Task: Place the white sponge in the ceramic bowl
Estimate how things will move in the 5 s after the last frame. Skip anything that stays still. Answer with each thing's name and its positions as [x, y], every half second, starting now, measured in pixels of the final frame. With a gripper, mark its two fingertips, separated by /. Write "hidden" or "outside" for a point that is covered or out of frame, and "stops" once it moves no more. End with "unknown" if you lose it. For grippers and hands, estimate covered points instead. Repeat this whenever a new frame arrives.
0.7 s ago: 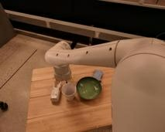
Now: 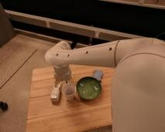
robot's right gripper: [57, 87]/[73, 86] [57, 87]/[73, 86] [57, 87]/[73, 86] [57, 87]/[74, 85] [71, 72]/[87, 70] [74, 70]/[90, 69] [82, 63]/[97, 63] [93, 63]/[107, 64] [94, 62]/[108, 63] [96, 63]/[108, 63] [96, 69]/[107, 69]

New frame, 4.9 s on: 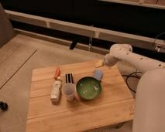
pale blue-white sponge: [98, 75] [98, 75] [98, 75] [98, 75] [98, 74] [98, 71] [96, 67] [92, 70] [91, 74] [91, 77] [91, 80]
robot's right gripper: [95, 67]/[107, 68] [95, 71]/[106, 71] [92, 72]/[103, 72] [94, 74]/[103, 74] [97, 74]/[99, 74] [99, 68]/[100, 68] [99, 62]/[99, 62] [93, 67]/[94, 67] [91, 76]/[92, 76] [86, 76]/[97, 75] [83, 76]/[99, 75]

